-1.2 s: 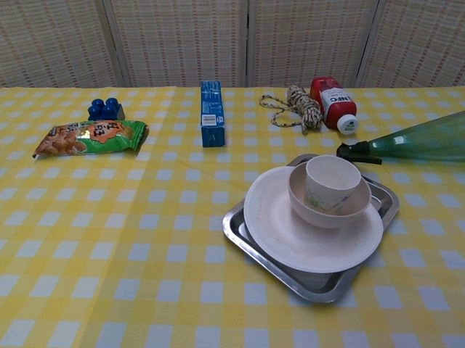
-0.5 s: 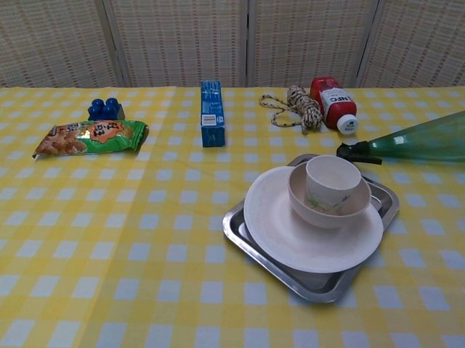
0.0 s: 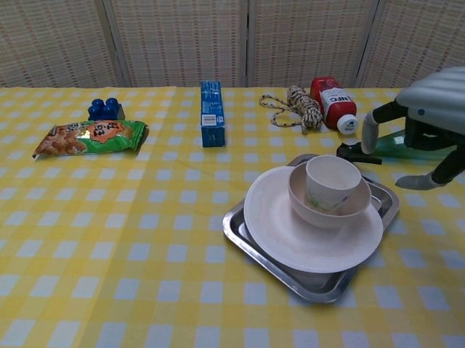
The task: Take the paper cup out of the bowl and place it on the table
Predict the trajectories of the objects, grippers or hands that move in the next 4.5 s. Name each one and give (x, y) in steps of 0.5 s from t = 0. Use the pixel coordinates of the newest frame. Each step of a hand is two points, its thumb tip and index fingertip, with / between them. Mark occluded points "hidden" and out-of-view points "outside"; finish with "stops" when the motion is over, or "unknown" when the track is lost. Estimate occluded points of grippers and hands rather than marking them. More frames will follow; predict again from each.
white paper cup with green flower print: (331, 184) (331, 184) (332, 179) (334, 163) (381, 152) (431, 192) (448, 241) (425, 231) stops
five-fingered robot hand: (397, 183)/(368, 152) (361, 195)/(341, 173) (350, 200)/(344, 185) (346, 192)/(355, 185) (399, 186)/(416, 175) outside outside (458, 249)/(452, 231) (464, 228)/(450, 189) outside

